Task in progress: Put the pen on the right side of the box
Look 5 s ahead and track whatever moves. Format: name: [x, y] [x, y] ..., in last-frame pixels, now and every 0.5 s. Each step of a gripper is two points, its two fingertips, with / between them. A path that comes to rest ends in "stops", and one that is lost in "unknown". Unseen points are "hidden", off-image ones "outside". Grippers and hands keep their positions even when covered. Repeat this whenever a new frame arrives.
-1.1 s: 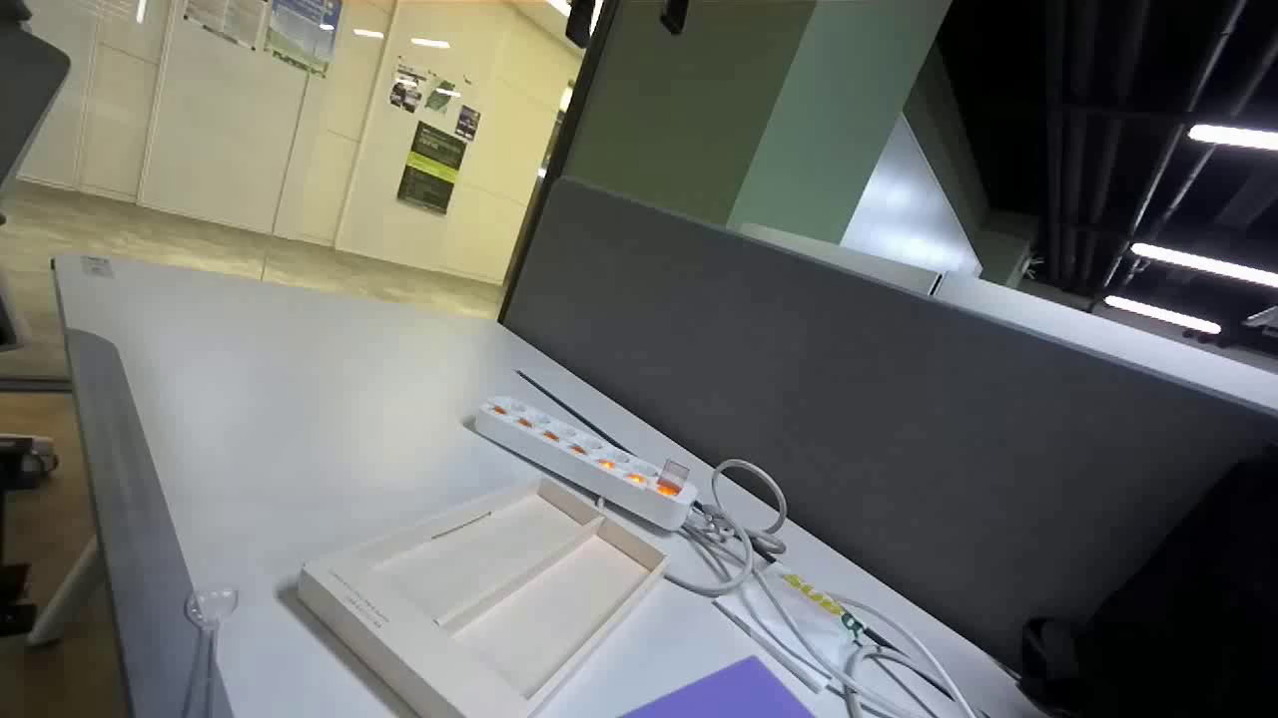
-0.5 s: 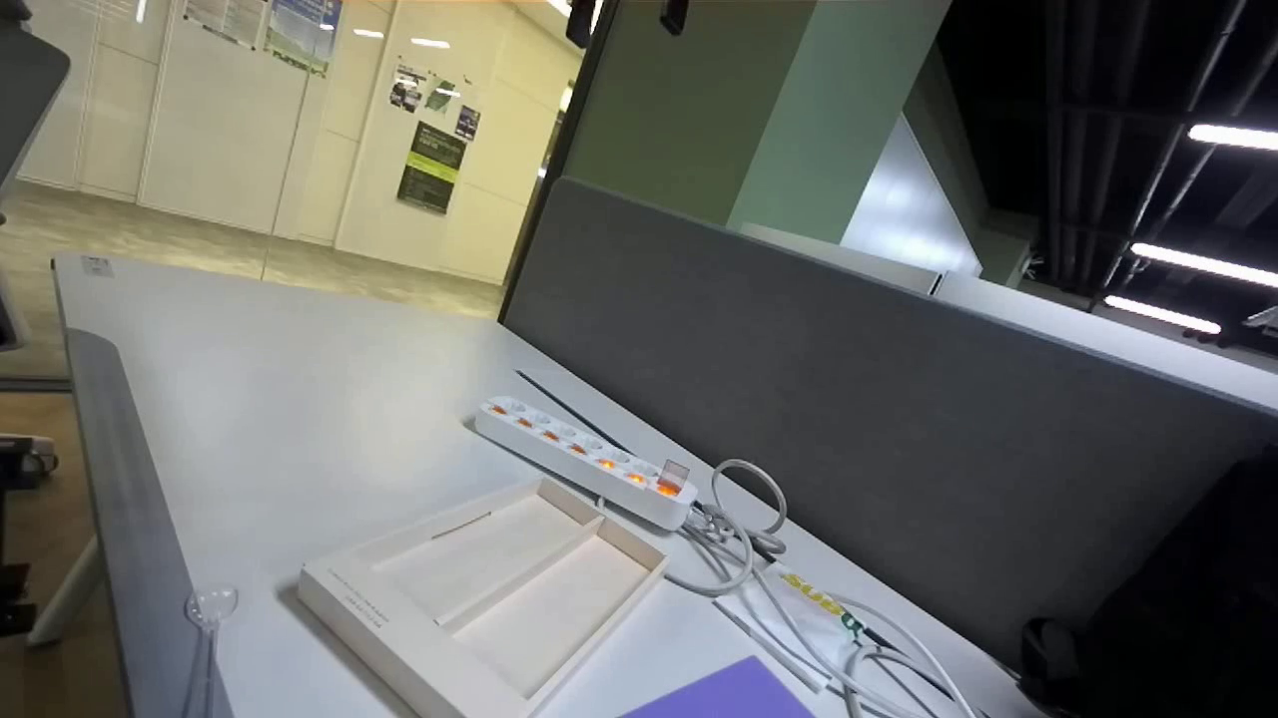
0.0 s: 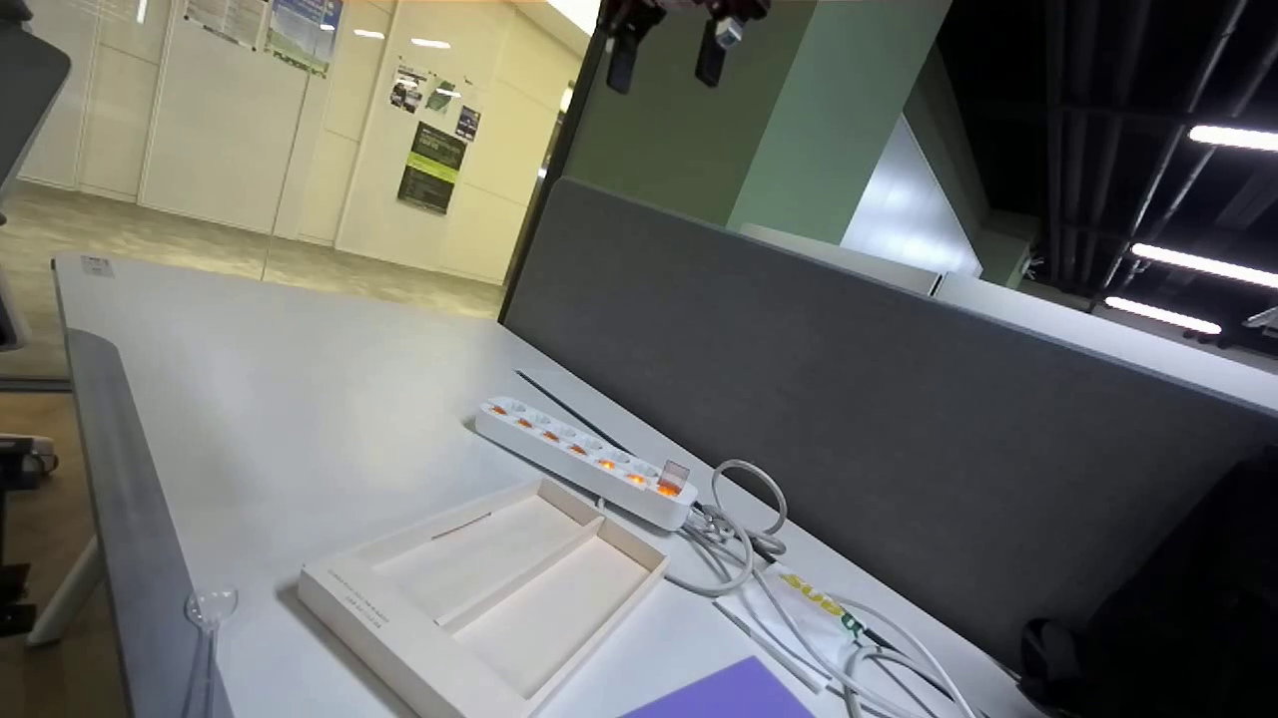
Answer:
black two-finger gripper: [617, 90]/[707, 82] [692, 202]/[772, 222] [711, 261]/[781, 301] [736, 315]/[808, 371] [787, 461]/[857, 560] [733, 584]/[765, 708] [695, 666]/[727, 716] [694, 714]/[736, 716] [715, 716]/[759, 716] [736, 716]/[771, 716] [728, 716]/[755, 716]

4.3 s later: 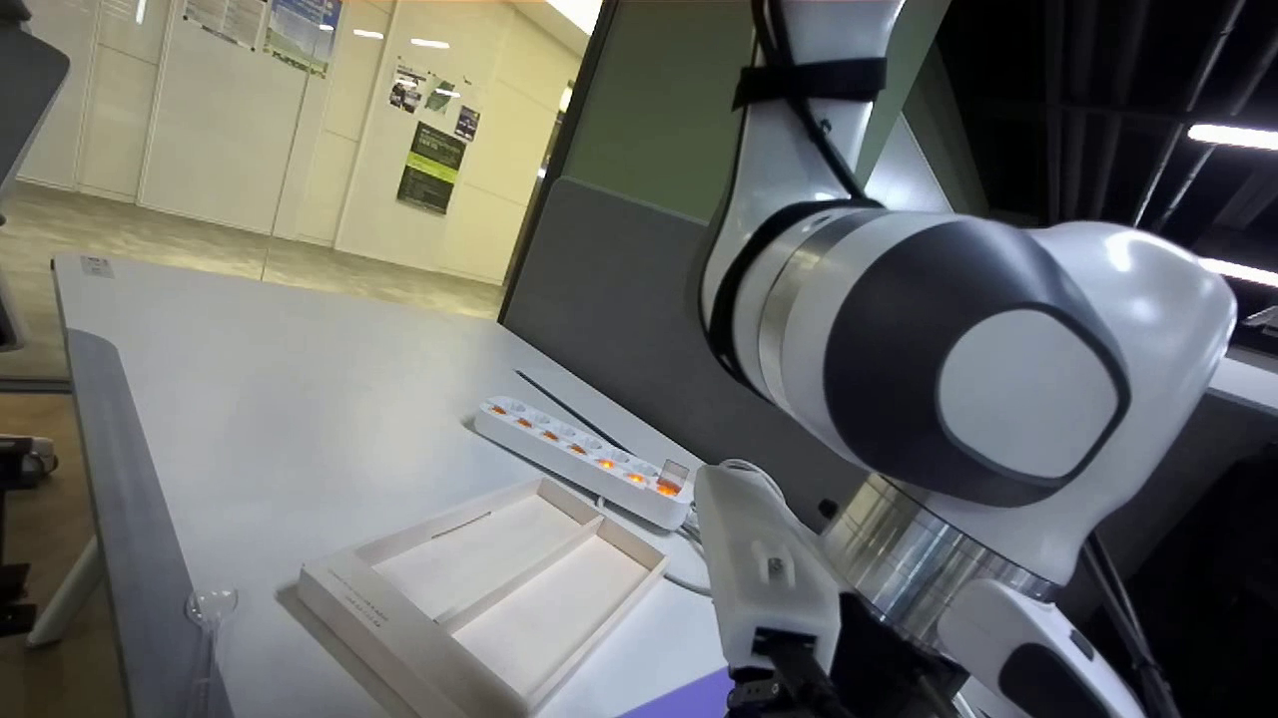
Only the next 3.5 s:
silver pen with red end: hidden hidden hidden hidden [649, 565] [620, 566] [591, 568] [571, 568]
black two-finger gripper: [739, 716]/[777, 716] [731, 716]/[760, 716] [722, 716]/[744, 716] [705, 672]/[720, 676] [671, 571]/[683, 585] [643, 572]/[653, 586] [614, 573]/[623, 587] [595, 574]/[603, 588]

